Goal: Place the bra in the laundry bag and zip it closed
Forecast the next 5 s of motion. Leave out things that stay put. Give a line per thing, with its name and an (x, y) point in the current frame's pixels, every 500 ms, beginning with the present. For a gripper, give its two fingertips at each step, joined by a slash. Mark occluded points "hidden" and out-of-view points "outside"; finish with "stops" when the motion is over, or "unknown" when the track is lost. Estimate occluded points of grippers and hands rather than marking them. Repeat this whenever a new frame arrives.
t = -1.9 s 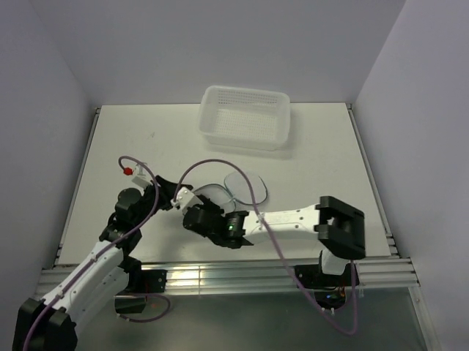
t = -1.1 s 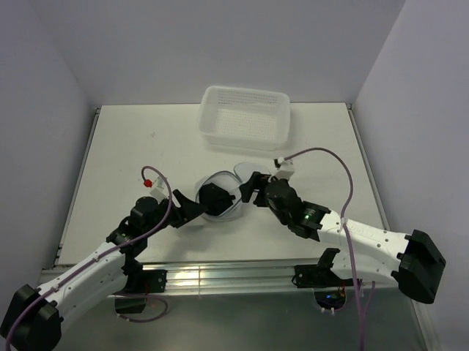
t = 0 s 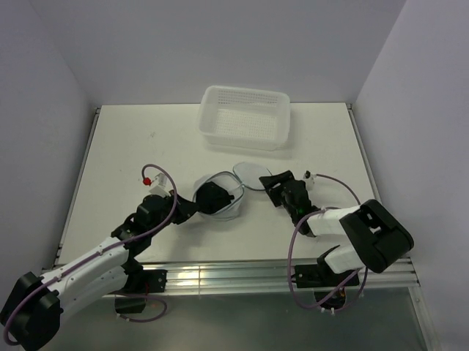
black bra: (213, 197) (217, 196) hidden hidden (224, 196) (224, 196) (224, 196) (224, 196) (224, 196) (223, 196) (219, 185)
robot's left gripper: (199, 205)/(199, 205) (203, 194)/(203, 194) (211, 192)/(211, 192) (211, 187)/(211, 187) (207, 188)/(207, 188) (208, 190)/(208, 190) (208, 190)/(208, 190) (208, 190)/(208, 190) (208, 190)/(208, 190) (208, 190)/(208, 190) (201, 175)/(201, 175)
robot's right gripper: (261, 177)/(266, 188) (250, 172)/(250, 172) (221, 192)/(221, 192) (219, 201)/(221, 199) (216, 199)/(235, 184) (234, 183)/(239, 182) (232, 183)/(236, 182) (233, 185)/(240, 184) (234, 184)/(243, 183) (237, 185)/(239, 185) (249, 183)/(249, 183)

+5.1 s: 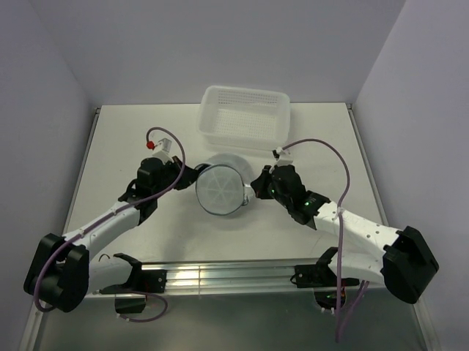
white mesh laundry bag: (224, 185) (222, 186) (224, 186) (228, 189) (234, 186) (249, 187) (249, 187) (249, 188) (249, 187) (256, 182) (264, 176)
black bra: (218, 181) (220, 179) (221, 181) (226, 183) (234, 180) (254, 183) (253, 180) hidden hidden hidden hidden
robot's left gripper: (199, 173)/(199, 173) (181, 180)/(196, 173) (205, 210)/(217, 205) (222, 215)/(235, 208) (225, 198)/(239, 192) (233, 187)/(235, 186) (220, 196)/(224, 195) (222, 205)/(230, 202) (223, 212)/(228, 210) (225, 215)/(234, 211) (238, 202)/(248, 197)
robot's right gripper: (252, 183)/(252, 183) (249, 185)/(249, 185) (246, 179)/(246, 179) (252, 193)/(252, 193) (251, 200)/(251, 200) (247, 204)/(253, 207) (247, 192)/(262, 194) (233, 178)/(255, 178) (239, 169)/(255, 170) (249, 164)/(249, 164) (265, 155)/(265, 155)

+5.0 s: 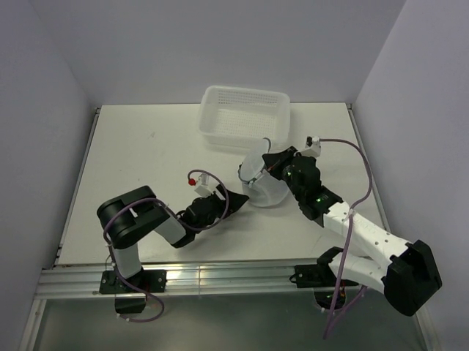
white mesh laundry bag: (264, 176) (255, 179) (248, 187) (245, 185) (248, 184) (249, 184) (251, 184) (251, 184) (251, 184) (254, 184) (256, 185)
black bra: hidden (246, 178) (239, 188) (236, 188) (240, 186) (240, 185) hidden hidden hidden (248, 183) (249, 184)
robot's left gripper: (238, 202)/(248, 197) (240, 188)/(240, 188) (230, 208)/(233, 207) (233, 206)/(236, 206) (231, 206)/(237, 206) (243, 207)/(246, 207) (252, 199)/(259, 200) (248, 194)/(256, 195) (253, 191)/(253, 191) (243, 193)/(243, 193) (251, 201)/(254, 201)
robot's right gripper: (265, 155)/(265, 155) (270, 159)/(270, 159) (267, 171)/(277, 179) (253, 184)/(266, 190) (254, 185)/(256, 186) (253, 183)/(254, 184) (254, 184)/(254, 184) (253, 184)/(254, 184) (253, 183)/(254, 183) (256, 184)/(256, 184) (256, 186)/(257, 186)

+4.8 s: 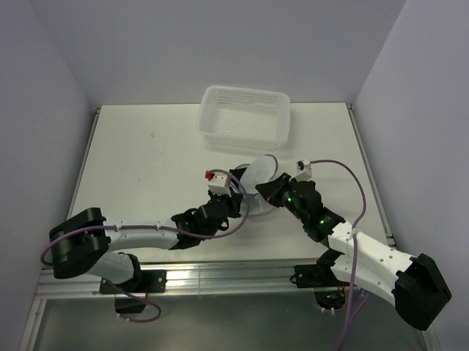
white mesh laundry bag: (255, 185) (257, 184) (258, 185) (259, 185) (249, 190) (242, 191) (238, 191) (239, 190) (236, 190) (227, 192) (225, 193)
black bra: (248, 184) (251, 184) hidden hidden (238, 192) hidden hidden hidden hidden hidden hidden
robot's left gripper: (242, 194)/(242, 194) (255, 198)/(262, 200) (255, 193)/(264, 195) (255, 195)/(255, 195) (231, 202)/(231, 202) (226, 206)/(226, 206) (242, 206)/(242, 206) (242, 208)/(242, 208) (223, 203)/(223, 203) (243, 205)/(243, 205) (247, 207)/(247, 207)
robot's right gripper: (257, 186)/(258, 186) (256, 185)/(257, 185) (256, 185)/(257, 185) (256, 185)/(257, 185) (260, 184)/(261, 184) (262, 173)/(274, 177) (250, 193)/(258, 197) (252, 191)/(252, 191) (261, 173)/(263, 174) (250, 189)/(259, 192) (246, 193)/(246, 193)

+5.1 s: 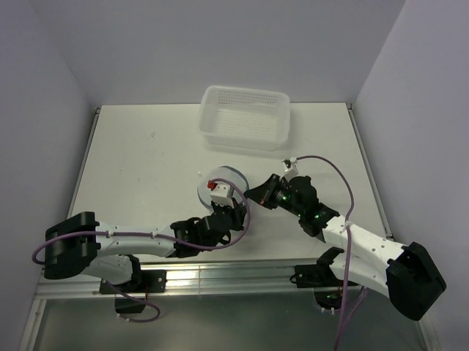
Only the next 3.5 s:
white mesh laundry bag: (224, 194) (228, 194) (228, 193) (225, 194) (236, 192) (234, 190) (240, 181) (236, 183)
robot's left gripper: (247, 207)/(247, 207) (222, 205)/(222, 205) (239, 208)/(239, 208) (244, 208)/(244, 208) (220, 206)/(220, 206) (215, 204)/(215, 204) (191, 198)/(212, 198) (165, 186)/(189, 183)
robot's right gripper: (246, 192)/(246, 192) (258, 173)/(258, 173) (246, 190)/(256, 193) (242, 196)/(242, 196) (254, 179)/(254, 179) (253, 182)/(253, 182) (261, 181)/(265, 183) (271, 170)/(289, 175)

